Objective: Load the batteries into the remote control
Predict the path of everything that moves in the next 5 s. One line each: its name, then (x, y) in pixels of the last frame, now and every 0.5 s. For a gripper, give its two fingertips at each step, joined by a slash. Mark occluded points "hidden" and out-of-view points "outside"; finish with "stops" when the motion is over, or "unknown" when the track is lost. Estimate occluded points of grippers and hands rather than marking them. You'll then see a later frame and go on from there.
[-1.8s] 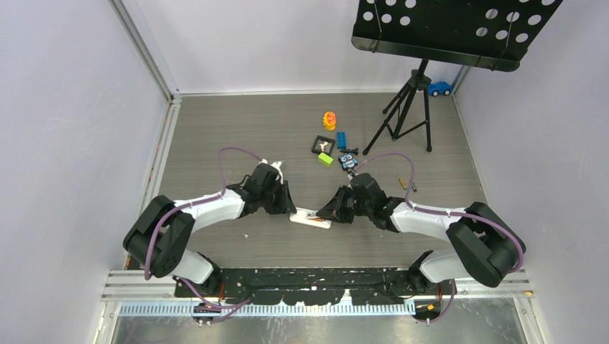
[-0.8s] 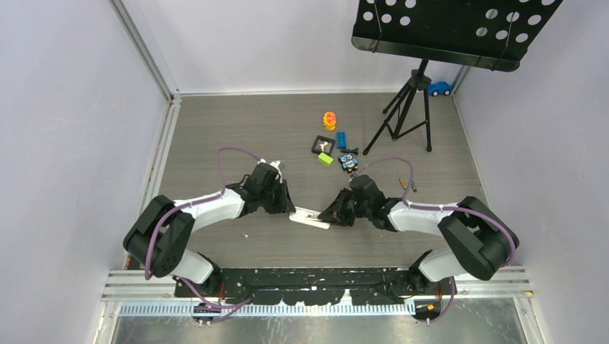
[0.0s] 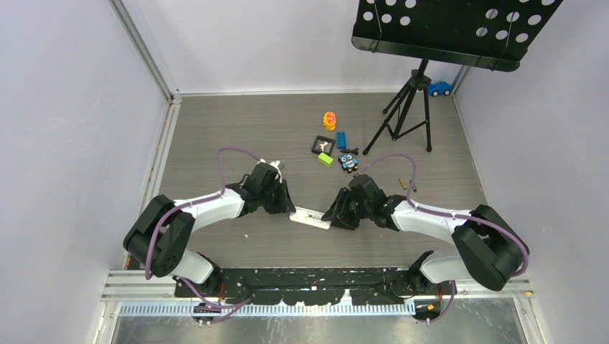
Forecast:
short white remote control: (310, 218) (310, 218) (310, 218) (310, 218) (310, 218) (310, 218) (310, 218) (310, 218) (310, 218) (318, 197) (315, 184)
robot's left gripper: (291, 210)/(294, 210) (291, 210)/(294, 210) (291, 210)/(294, 210) (291, 210)/(294, 209) (291, 210)/(294, 209) (291, 210)/(294, 209) (287, 210)/(291, 210) (262, 204)/(284, 198) (232, 202)/(255, 189) (227, 206)/(250, 190) (225, 207)/(248, 192)
robot's right gripper: (323, 219)/(331, 224) (325, 220)/(328, 222) (324, 219)/(325, 219) (323, 217)/(327, 219) (320, 218)/(322, 218) (318, 217)/(319, 217) (317, 212)/(322, 212) (305, 212)/(325, 202) (309, 227)/(321, 212) (313, 201)/(325, 193) (306, 179)/(323, 173)

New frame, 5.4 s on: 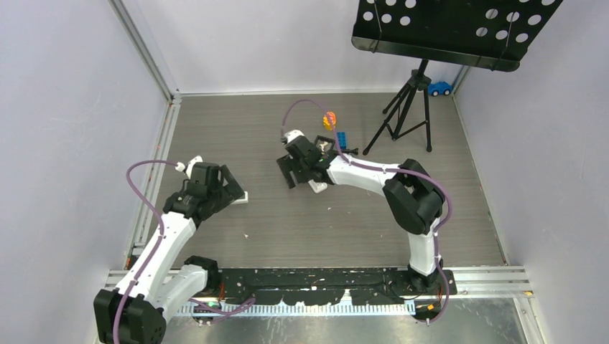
long white remote control: (226, 199) (226, 199) (225, 197) (225, 186) (250, 154) (258, 147) (259, 147) (273, 160) (295, 180) (294, 187) (292, 190)
robot's left gripper: (216, 207)/(240, 191) (186, 205)/(211, 185) (176, 211)/(202, 190) (174, 211)/(200, 189) (221, 190)/(243, 178) (248, 156)/(259, 151) (261, 150)/(265, 146) (276, 160)/(280, 160) (297, 184)/(304, 189) (292, 187)/(299, 194) (291, 190)/(299, 197)
robot's right gripper: (289, 181)/(308, 171) (250, 206)/(261, 188) (237, 204)/(244, 186) (240, 198)/(246, 190) (264, 161)/(271, 160) (269, 162)/(272, 163) (266, 165)/(267, 166) (278, 174)/(285, 173) (305, 165)/(322, 162) (300, 177)/(317, 175) (295, 174)/(300, 174)

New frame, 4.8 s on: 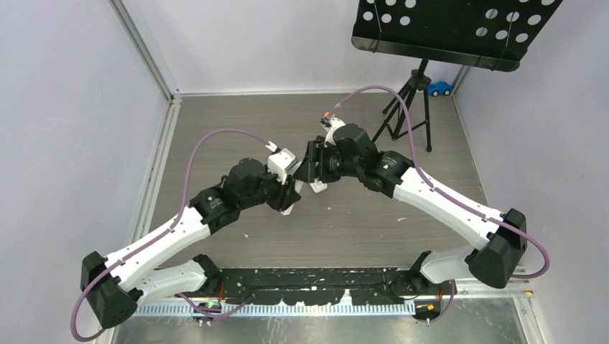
long white remote control: (293, 188) (298, 179) (313, 156) (312, 152) (308, 151) (306, 151) (298, 164) (298, 173) (292, 165) (293, 171) (294, 176)
white battery cover: hidden hidden (333, 146) (330, 146) (327, 146) (325, 145) (314, 165) (313, 176) (315, 167) (314, 172) (316, 179)
robot's left gripper: (292, 188)/(300, 195) (279, 180)/(302, 196) (287, 169)/(307, 168) (307, 155)/(310, 152) (306, 151)/(306, 149) (304, 148)/(304, 147) (296, 162)/(296, 161) (294, 169)/(294, 168) (286, 161)/(286, 159) (285, 166)/(286, 165) (283, 172)/(285, 170)
robot's right gripper: (295, 176)/(310, 174) (295, 174)/(299, 174) (329, 145)/(332, 146) (331, 138)/(332, 139) (326, 141)/(327, 143) (324, 142)/(325, 145) (309, 163)/(315, 162) (301, 171)/(303, 171) (306, 163)/(308, 163) (306, 169)/(309, 171) (306, 175)/(310, 179)

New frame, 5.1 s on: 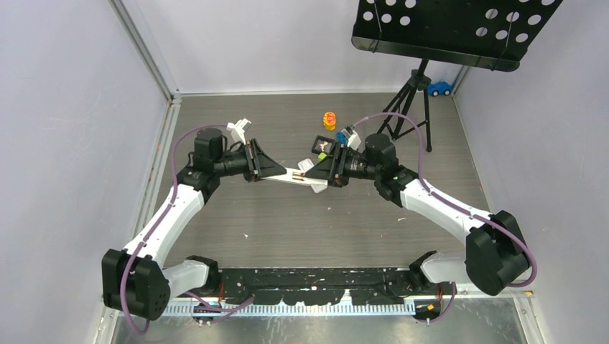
long white remote control: (294, 177) (286, 178) (279, 181) (281, 183) (288, 186) (304, 200) (302, 186) (286, 169) (285, 163) (279, 168) (277, 180)
white battery cover: (317, 180) (317, 186) (326, 204) (339, 222) stops
robot's left gripper: (283, 172)/(285, 170) (279, 173)/(282, 171) (279, 180)/(282, 178) (280, 181)/(283, 179) (285, 181)/(287, 180) (301, 194)/(302, 195) (300, 181)/(304, 182) (297, 158)/(297, 157) (289, 155)/(290, 154) (282, 160)/(285, 159) (279, 175)/(283, 175)
robot's right gripper: (306, 174)/(311, 179) (308, 179)/(308, 179) (327, 207)/(327, 207) (331, 204)/(349, 206) (322, 192)/(332, 185) (312, 203)/(314, 199) (308, 199)/(309, 197) (289, 179)/(290, 179) (290, 174)/(290, 174) (311, 165)/(320, 171) (388, 177)/(402, 187)

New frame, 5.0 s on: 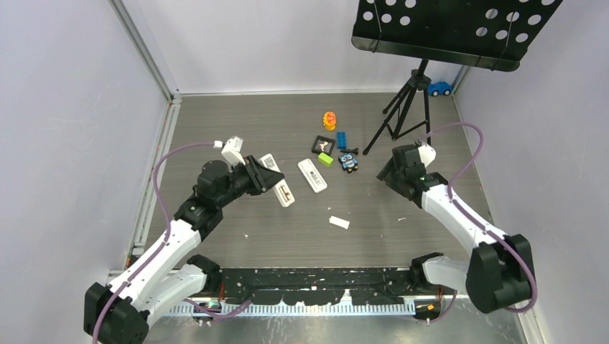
orange battery: hidden (402, 183) (402, 183) (396, 188) (378, 202) (379, 202) (378, 201) hidden hidden hidden hidden
robot's right gripper: (382, 175)/(396, 185) (402, 180)/(413, 187) (400, 181)/(410, 186) (398, 184)/(399, 185) (380, 201)/(383, 204) (379, 186)/(388, 192) (383, 167)/(394, 170) (372, 178)/(382, 174) (384, 203)/(390, 196) (379, 202)/(384, 193) (375, 197)/(380, 189)

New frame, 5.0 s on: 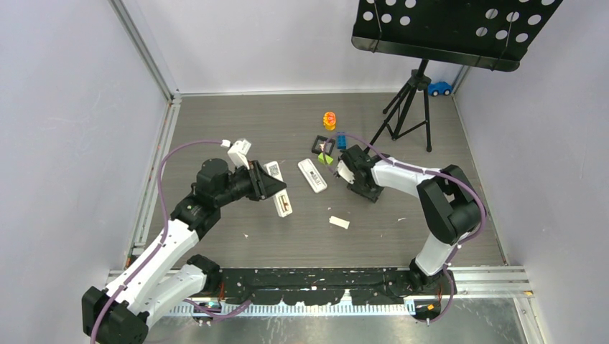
long white remote control: (278, 189) (278, 188) (277, 188) (277, 187) (277, 186) (285, 181) (290, 179) stops
orange battery: hidden hidden (369, 190) (370, 191) (363, 186) (324, 176) (301, 187) (296, 194) (297, 193) (298, 193) (303, 207)
robot's left gripper: (281, 183)/(284, 183) (280, 183)/(283, 183) (280, 183)/(283, 183) (280, 182)/(283, 182) (278, 180)/(282, 180) (286, 173)/(289, 173) (295, 173)/(297, 174) stops
robot's right gripper: (376, 198)/(381, 189) (365, 195)/(370, 186) (364, 189)/(367, 183) (368, 190)/(371, 187) (363, 184)/(363, 184) (325, 156)/(326, 156) (298, 180)/(299, 180) (293, 185)/(294, 185) stops

